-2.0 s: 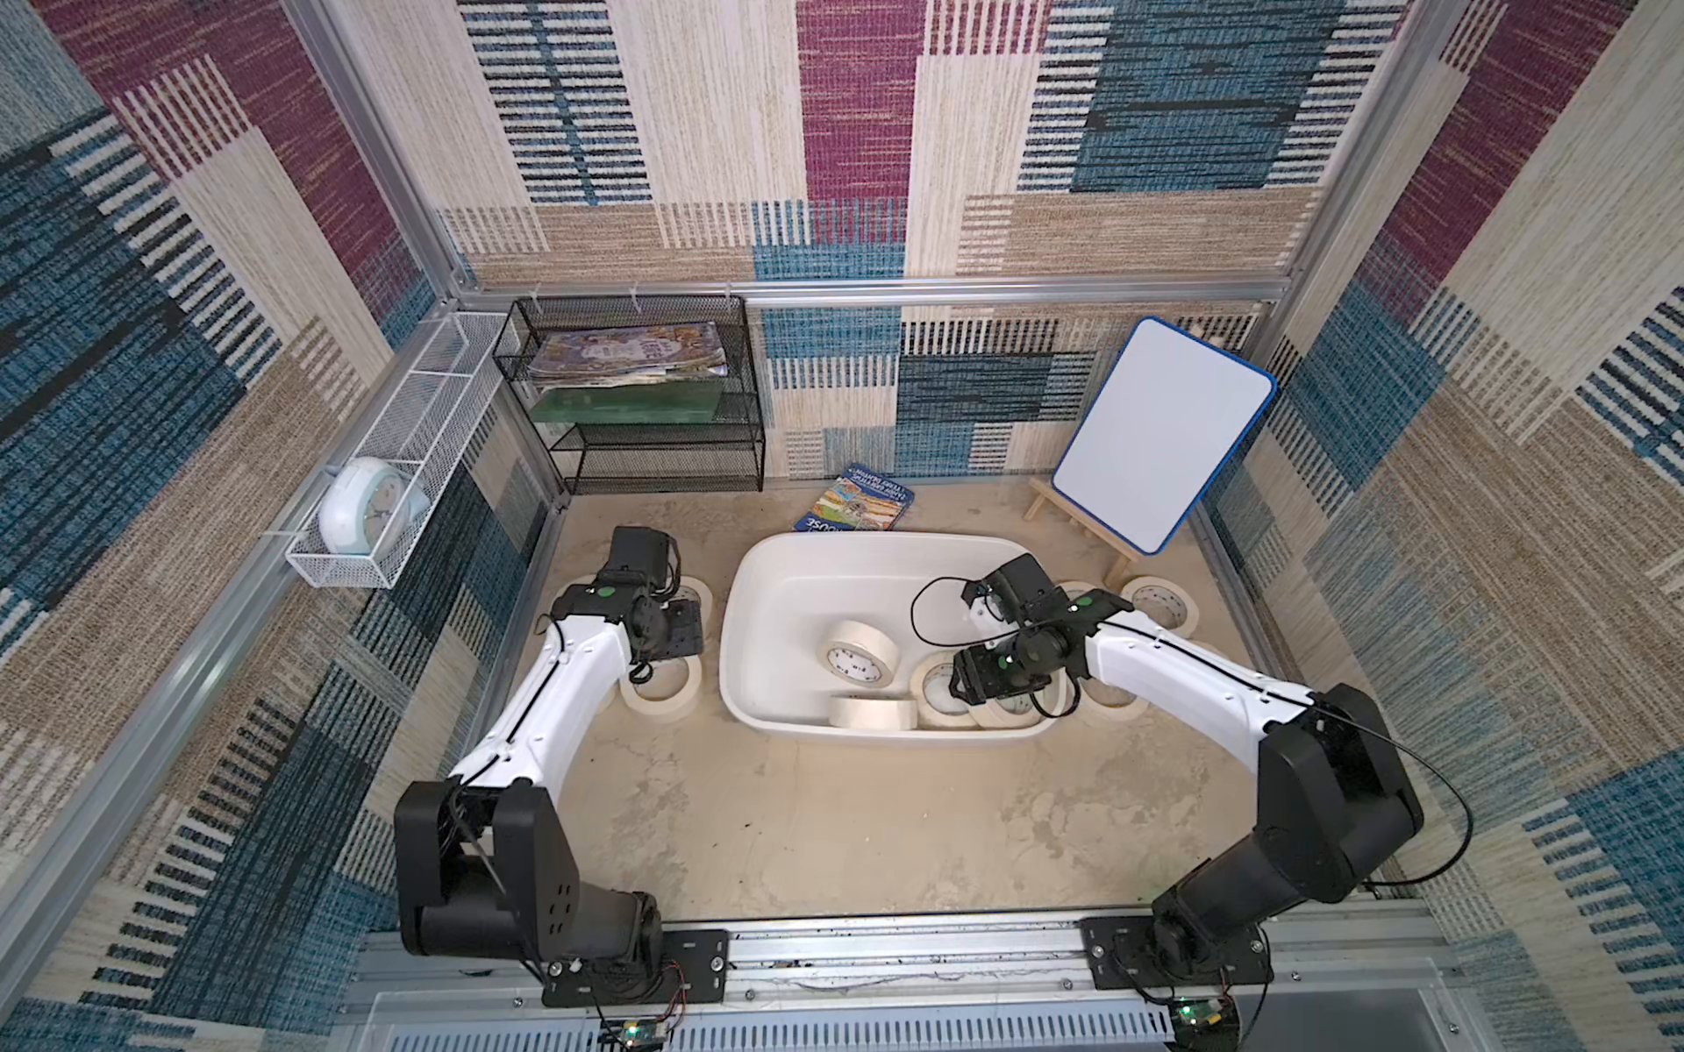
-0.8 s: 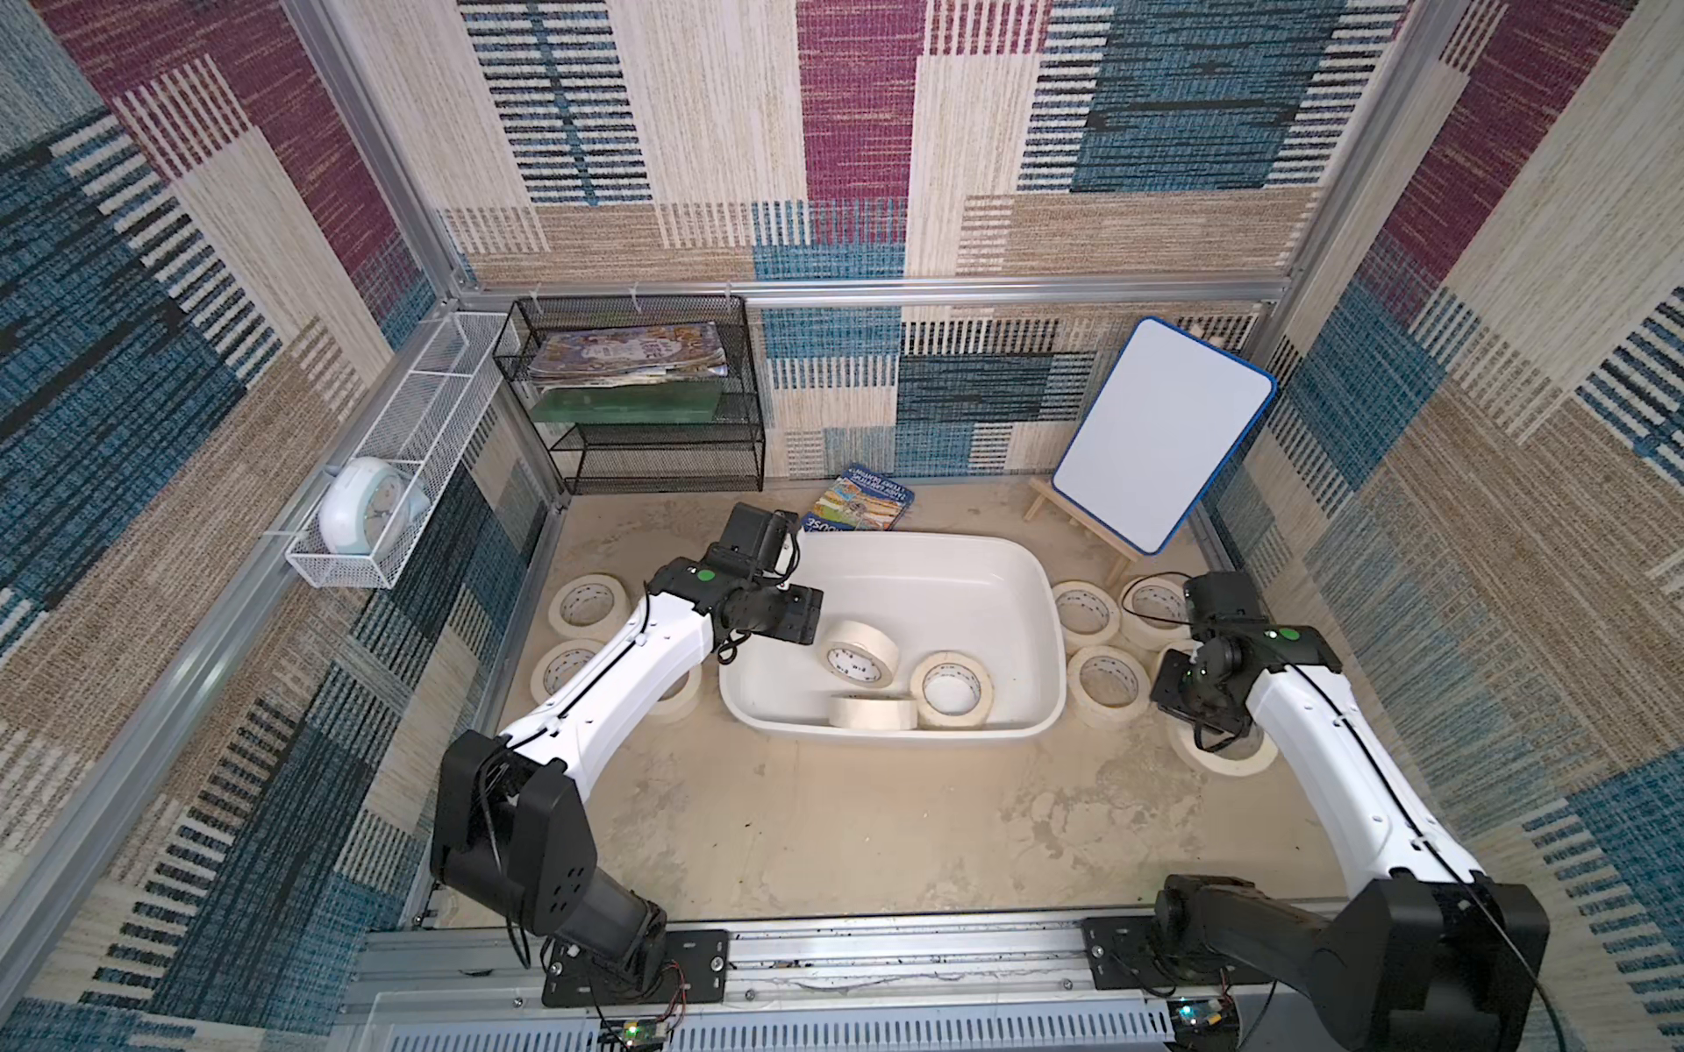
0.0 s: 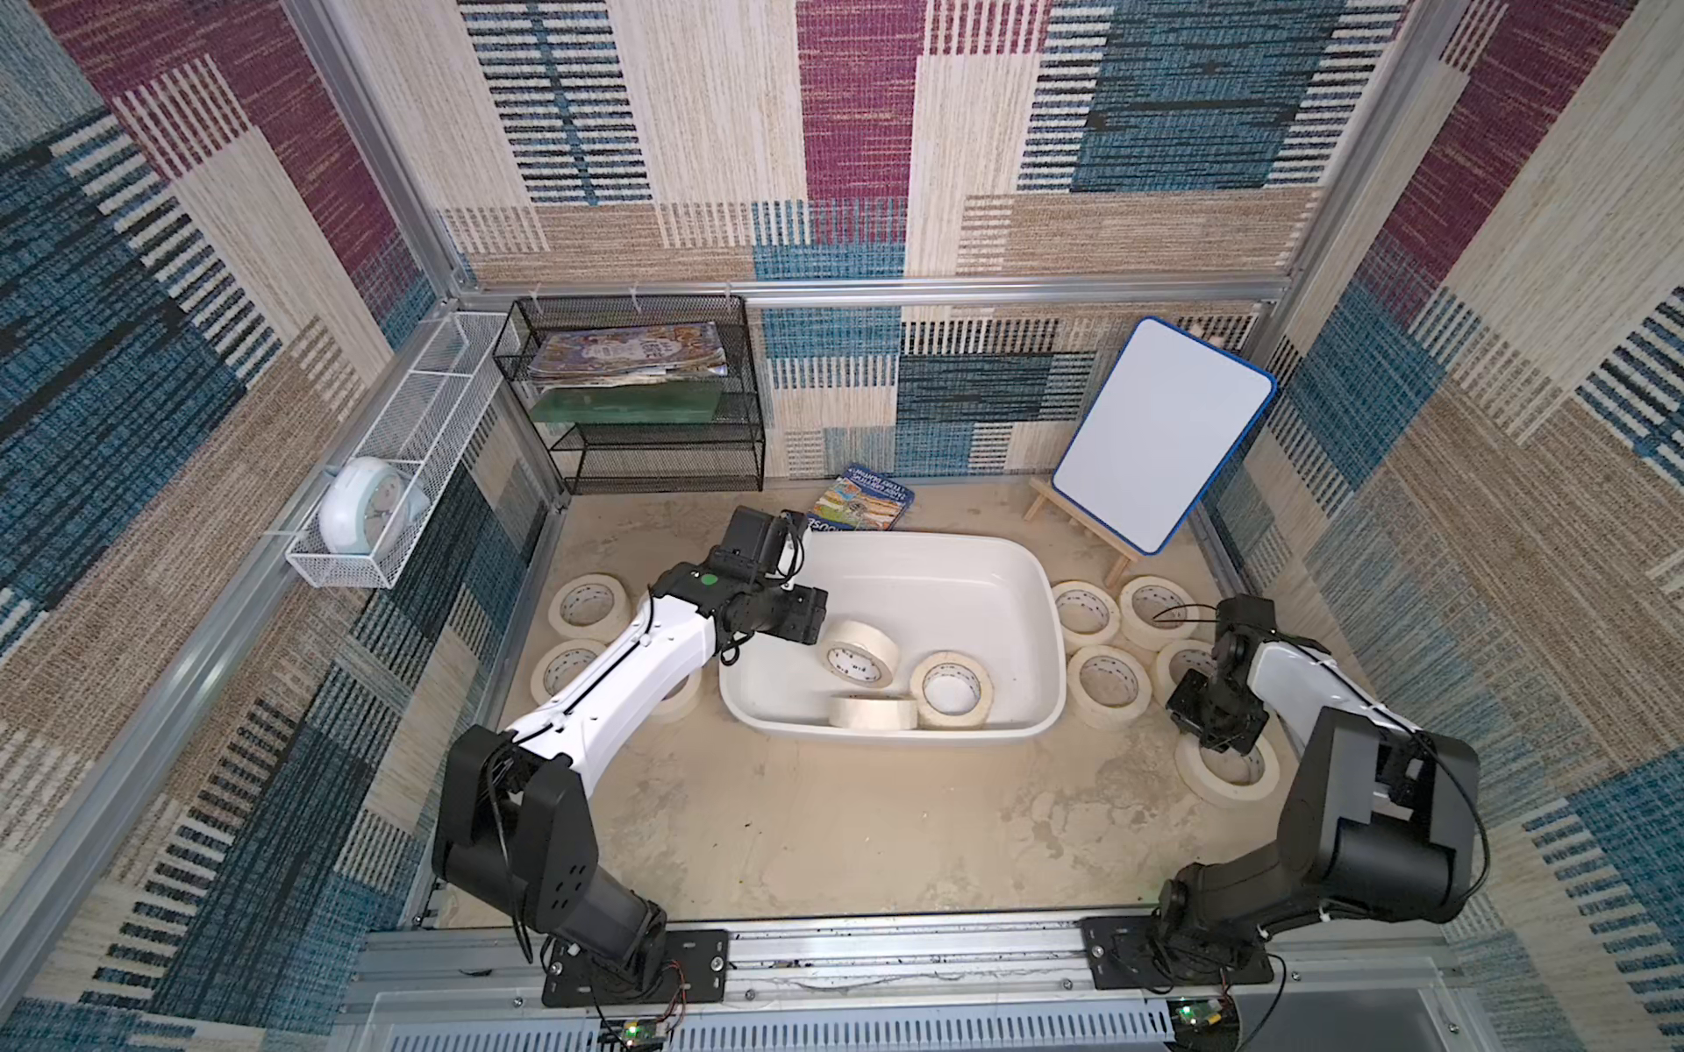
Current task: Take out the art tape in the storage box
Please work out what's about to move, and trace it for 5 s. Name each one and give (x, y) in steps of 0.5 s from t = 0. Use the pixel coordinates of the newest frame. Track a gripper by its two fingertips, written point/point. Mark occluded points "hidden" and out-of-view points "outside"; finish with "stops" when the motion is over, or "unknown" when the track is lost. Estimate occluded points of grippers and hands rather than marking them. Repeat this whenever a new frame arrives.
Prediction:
cream tape roll: (950, 689) (950, 689) (950, 689) (949, 684) (948, 678) (962, 632) (1055, 727) (1093, 761) (1126, 763) stops
robot's left gripper: (774, 603)/(823, 615) (778, 609)/(828, 623) (784, 681)/(832, 698) (799, 651)/(847, 662) (805, 646)/(852, 656) (803, 640)/(851, 651) (807, 619)/(854, 631) (812, 617)/(858, 629) (815, 618)/(861, 629) (813, 614)/(858, 626) (800, 631)/(848, 644)
robot's right gripper: (1186, 731)/(1201, 741) (1172, 680)/(1204, 699) (1036, 604)/(1071, 608) (965, 665)/(997, 662) (963, 681)/(986, 679) (985, 632)/(1000, 630) (1115, 739)/(1134, 744) (1125, 785)/(1142, 794) (1165, 781)/(1184, 789) (1153, 786)/(1171, 792) (1131, 747)/(1178, 766)

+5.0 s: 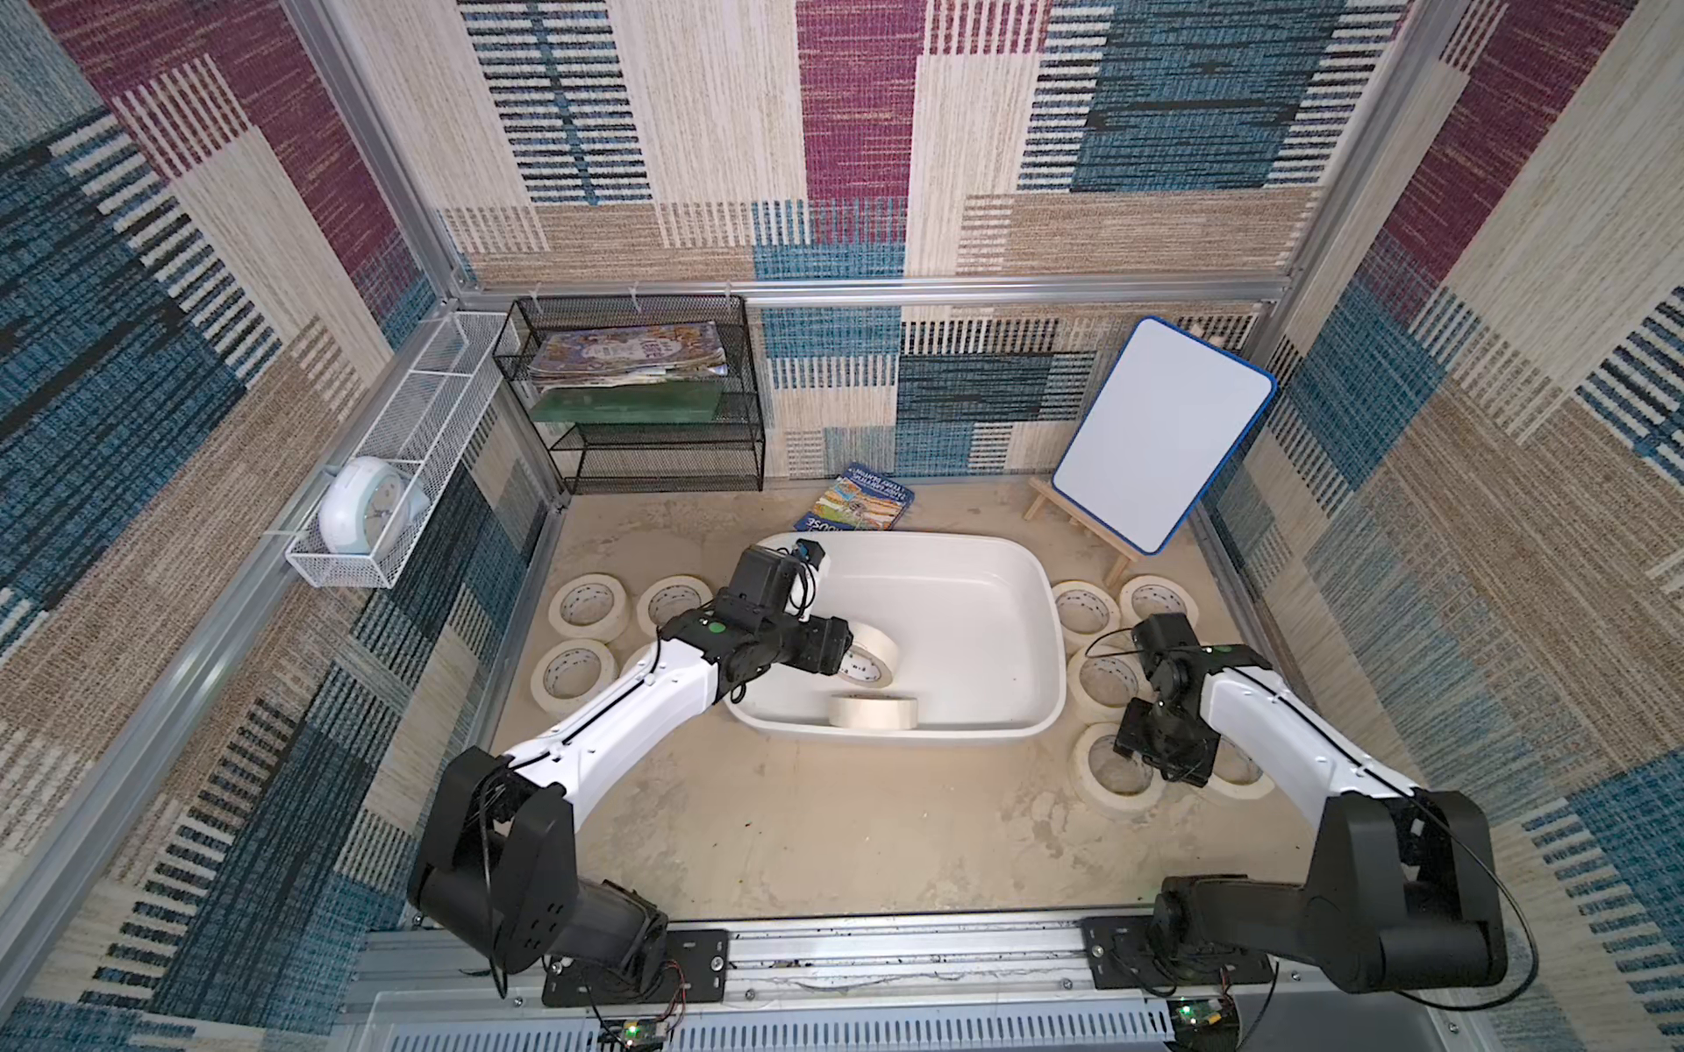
cream tape roll: (860, 655) (864, 653) (872, 630) (835, 635) (824, 646) (824, 640) (822, 633) (807, 604) (683, 669) (670, 755) (664, 755)
robot's left gripper: (802, 628)/(850, 640) (807, 653)/(852, 662) (842, 608)/(884, 616) (825, 619)/(870, 628) (793, 619)/(839, 629) (757, 628)/(803, 635) (784, 631)/(799, 632) (776, 591)/(788, 592) (635, 685)/(650, 679) (633, 783)/(645, 773) (632, 790)/(644, 780)
robot's right gripper: (1132, 756)/(1179, 776) (1066, 643)/(1113, 653) (1015, 630)/(1071, 632) (1004, 632)/(1059, 632) (1003, 641)/(1058, 639) (1004, 646)/(1058, 643) (1003, 650)/(1061, 647) (998, 649)/(1055, 643) (974, 627)/(1027, 617) stops

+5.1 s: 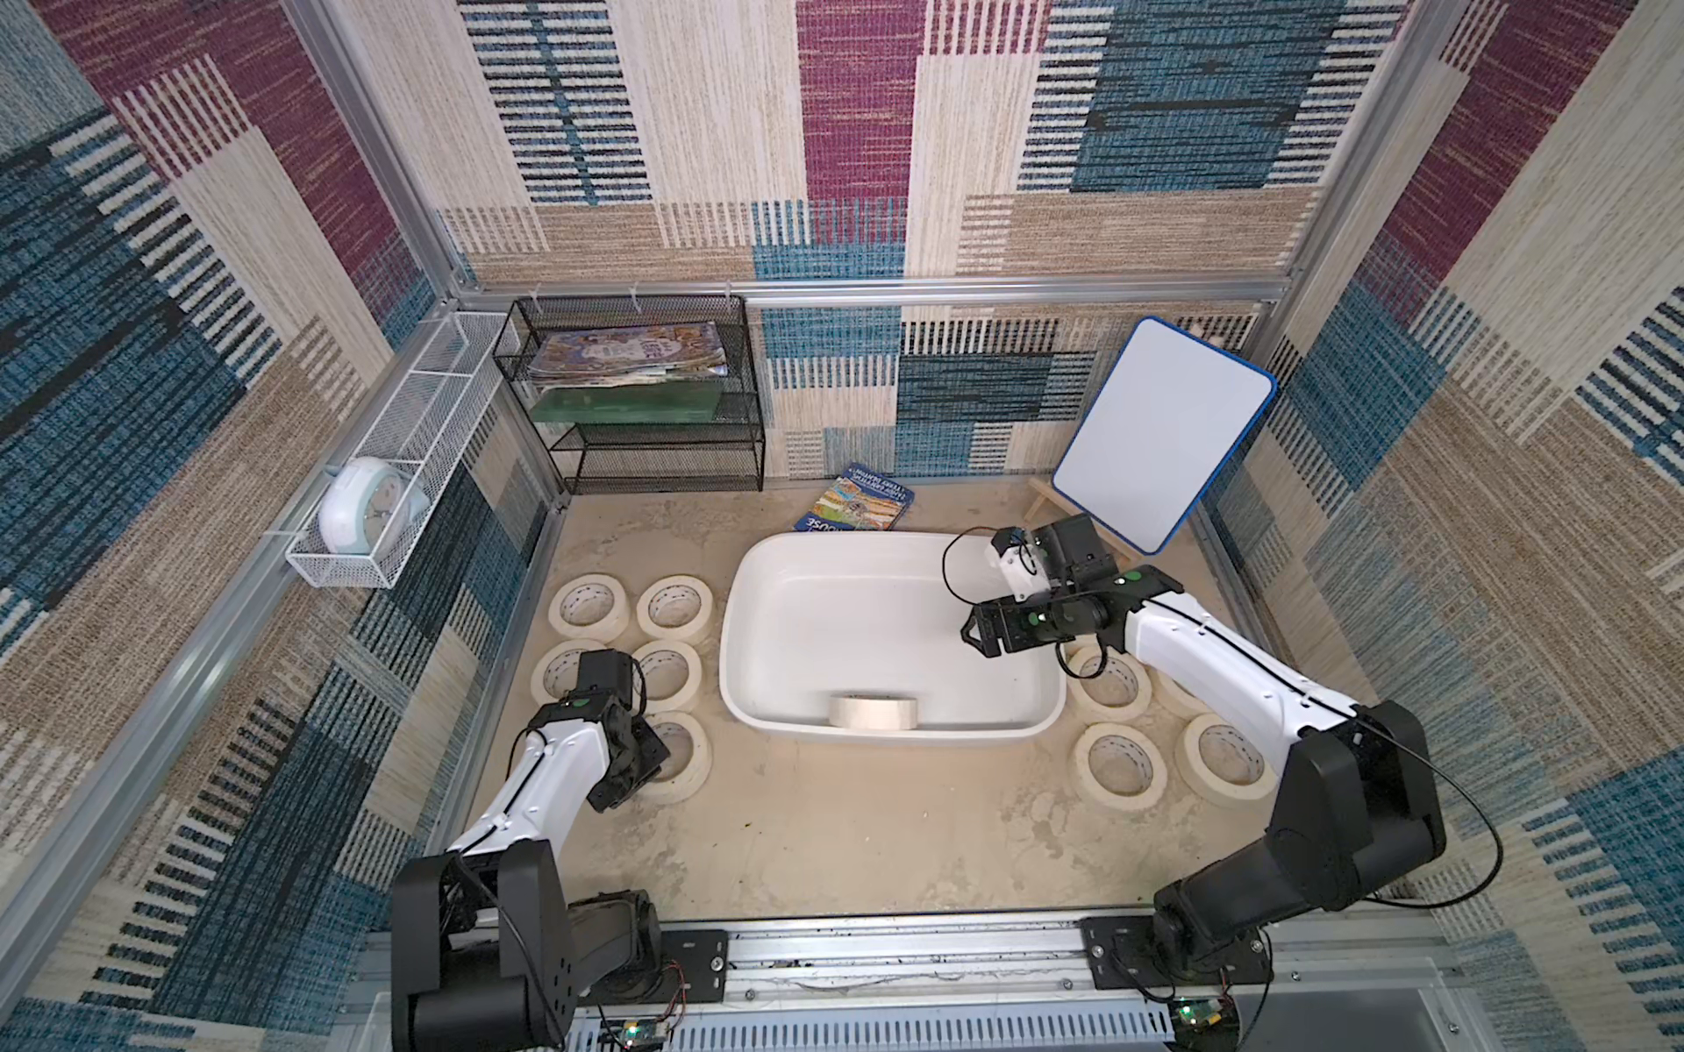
cream tape roll: (871, 713) (871, 713) (871, 713) (874, 715) (880, 689) (893, 644) (895, 652) (896, 653) (905, 654) (897, 617) (783, 604)
robot's left gripper: (632, 787)/(644, 777) (624, 747)/(671, 713) (635, 668)/(691, 652) (635, 658)/(693, 651) (638, 659)/(695, 653) (646, 645)/(703, 640) (753, 614)/(806, 619) (845, 627)/(891, 637) (864, 641)/(894, 648) (870, 628)/(879, 630) (673, 594)/(686, 592)
robot's right gripper: (963, 635)/(1012, 623) (929, 652)/(977, 636) (903, 674)/(956, 661) (880, 712)/(933, 700) (901, 698)/(911, 695) (916, 629)/(931, 623) (921, 613)/(968, 604) (957, 627)/(1023, 621) (956, 622)/(1021, 615) (964, 617)/(1030, 609) (954, 605)/(1019, 594)

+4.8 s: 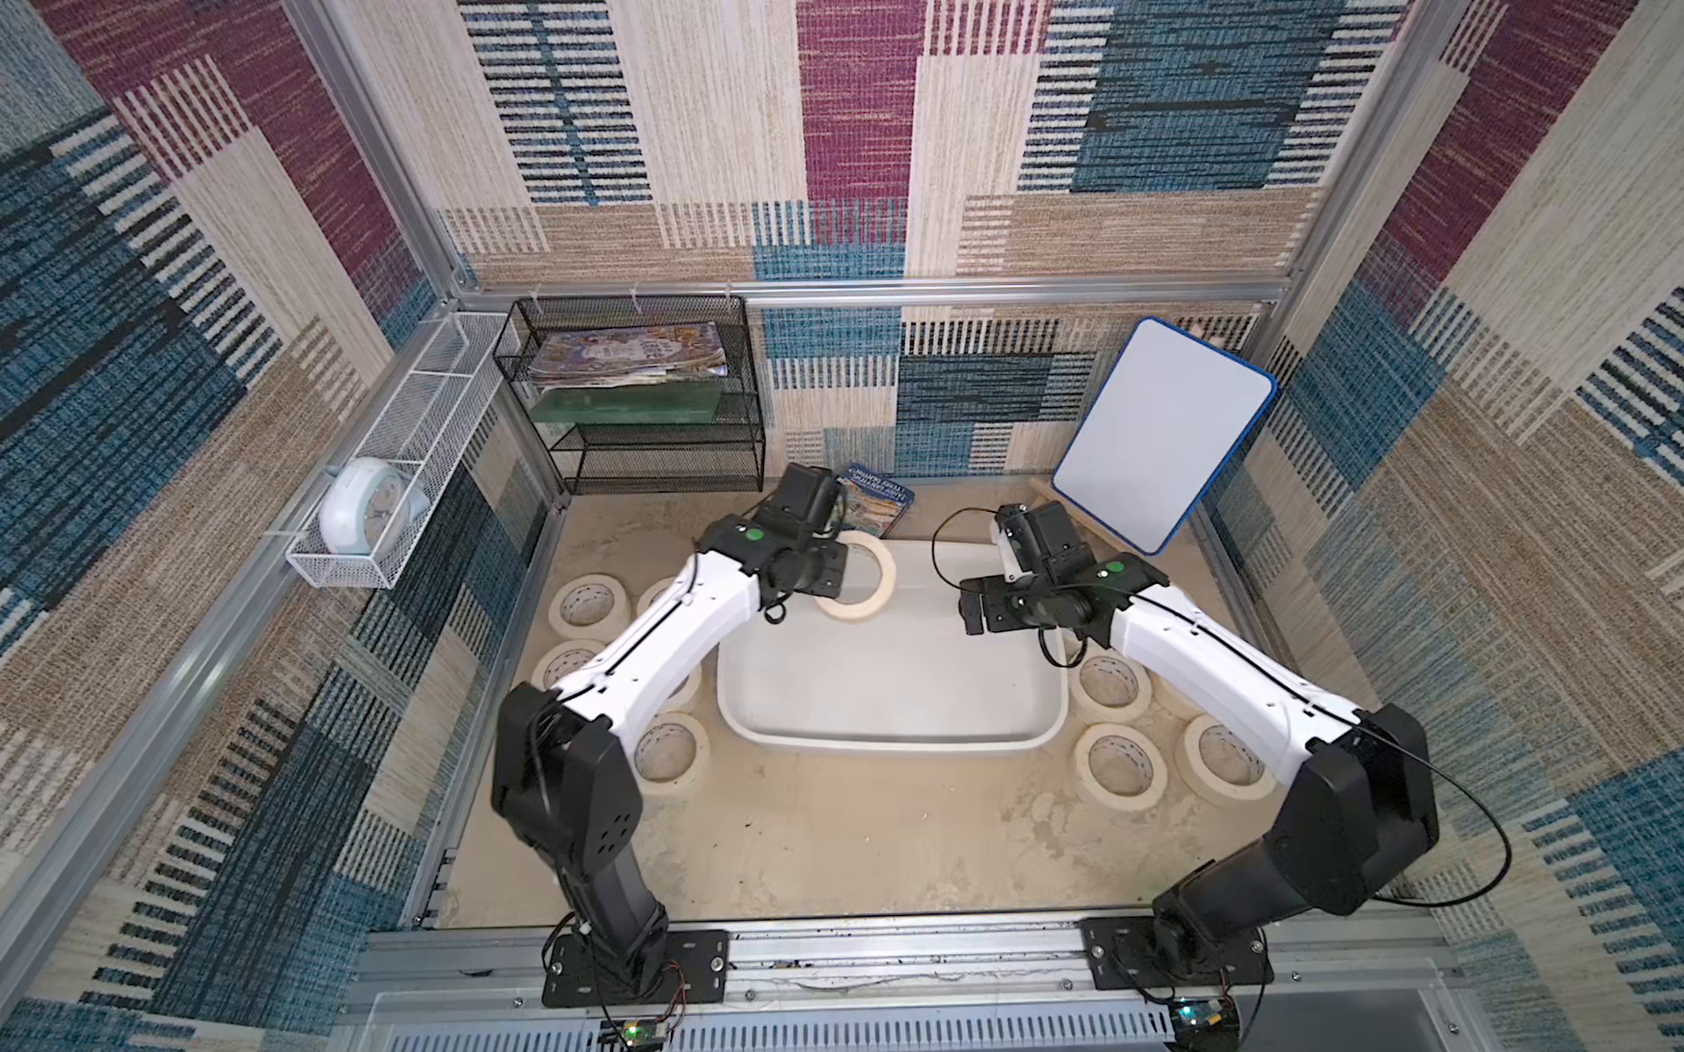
cream tape roll: (852, 573) (678, 649) (576, 718) (559, 747) (547, 759) (571, 757) stops
robot's left gripper: (811, 566)/(822, 568) (536, 682)/(550, 673) (548, 769)/(558, 758) (534, 802)/(542, 789) (508, 794)/(518, 782) (538, 798)/(548, 787) (540, 786)/(589, 737) (562, 738)/(634, 699) (628, 678)/(696, 670) (656, 636)/(719, 639) (651, 637)/(712, 638)
robot's right gripper: (962, 607)/(1028, 599) (938, 619)/(999, 602) (943, 638)/(1000, 616) (944, 639)/(1001, 616) (945, 645)/(1002, 622) (947, 647)/(1005, 624) (949, 641)/(1007, 619) (996, 608)/(1062, 596) (1086, 616)/(1157, 621) (1096, 600)/(1165, 606) (1105, 614)/(1174, 622)

